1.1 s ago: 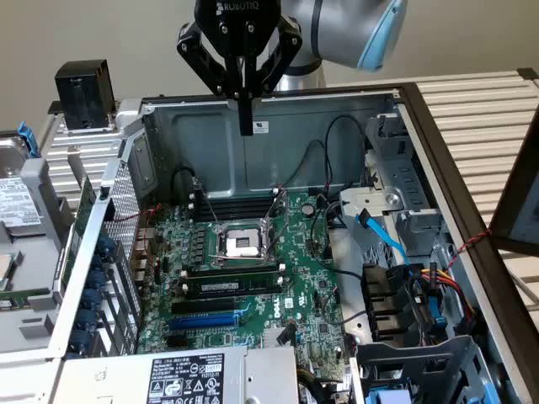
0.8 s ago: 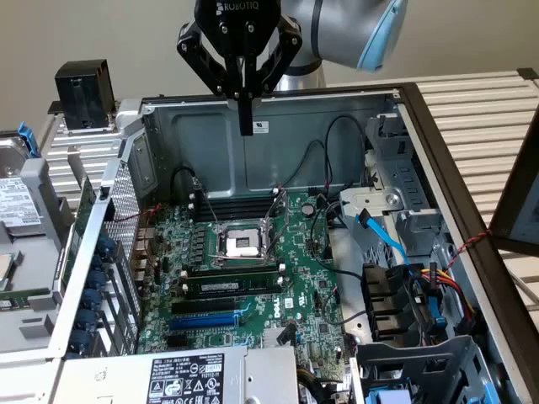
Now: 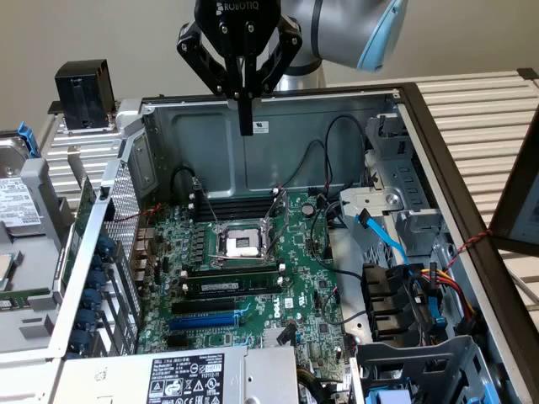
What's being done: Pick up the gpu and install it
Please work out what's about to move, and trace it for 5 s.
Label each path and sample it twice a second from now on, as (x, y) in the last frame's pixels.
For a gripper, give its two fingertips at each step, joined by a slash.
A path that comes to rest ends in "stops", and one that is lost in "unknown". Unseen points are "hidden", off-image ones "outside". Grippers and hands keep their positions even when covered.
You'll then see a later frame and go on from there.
gripper: (270, 143)/(269, 143) (257, 144)/(257, 144) (233, 147)/(232, 147) (209, 150)/(208, 150) (185, 154)/(184, 154) (161, 158)/(160, 158) (137, 162)/(136, 162) (113, 165)/(112, 165) (89, 168)/(89, 168) (66, 170)/(65, 170) (43, 174)/(42, 174)

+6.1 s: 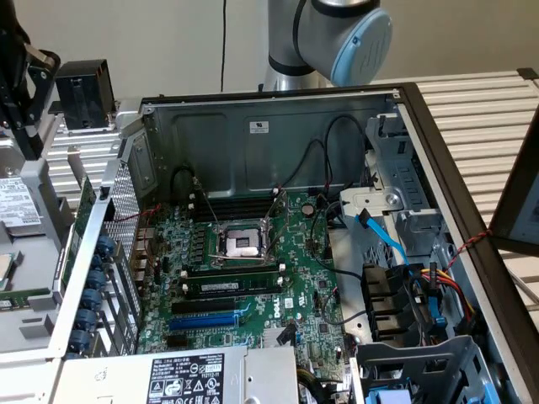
gripper: (5, 177)/(5, 177) outside outside outside outside (4, 181)/outside (3, 188)/outside (5, 198)/outside (7, 204)/outside (9, 211)/outside (12, 220)/outside

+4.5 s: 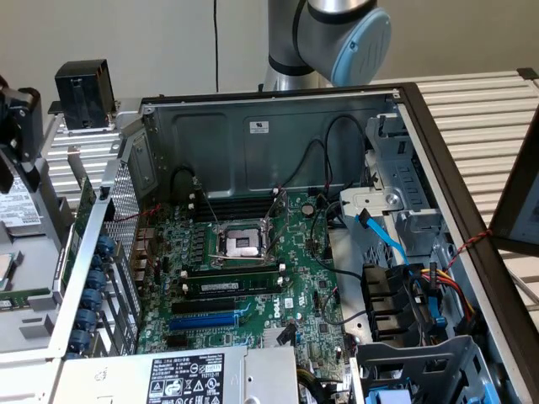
gripper: (9, 211)/outside (12, 220)/outside (20, 227)/outside (26, 233)/outside (28, 239)/outside (32, 246)/(2, 247) (36, 249)/(7, 251) (43, 254)/(8, 256) (47, 257)/(12, 260) (51, 257)/(15, 260) (53, 263)/(17, 266)

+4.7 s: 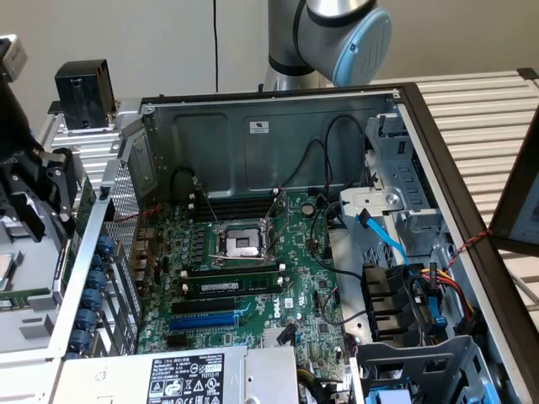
gripper: (52, 258)/(16, 262) (54, 263)/(18, 267) (56, 265)/(20, 270) (62, 270)/(26, 275) (69, 272)/(34, 277) (72, 276)/(38, 280) (76, 279)/(42, 282) (76, 277)/(42, 281) (75, 277)/(41, 281) (73, 278)/(39, 281) (70, 278)/(35, 281)

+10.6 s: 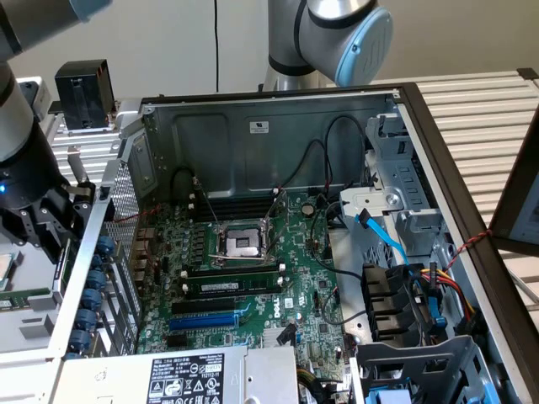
green graphics card: (74, 240) (74, 240) (74, 240) (74, 240) (72, 236) (70, 233) (68, 230) (66, 226) (61, 212) (55, 194) (49, 177)
gripper: (72, 282)/(37, 285) (69, 283)/(40, 285) (66, 284)/(44, 286) (67, 284)/(44, 286) (64, 285)/(48, 286) (63, 285)/(49, 286) (60, 276)/(45, 278) (52, 261)/(37, 263) (44, 245)/(28, 247) (36, 228)/(20, 229) (28, 210)/(12, 211)

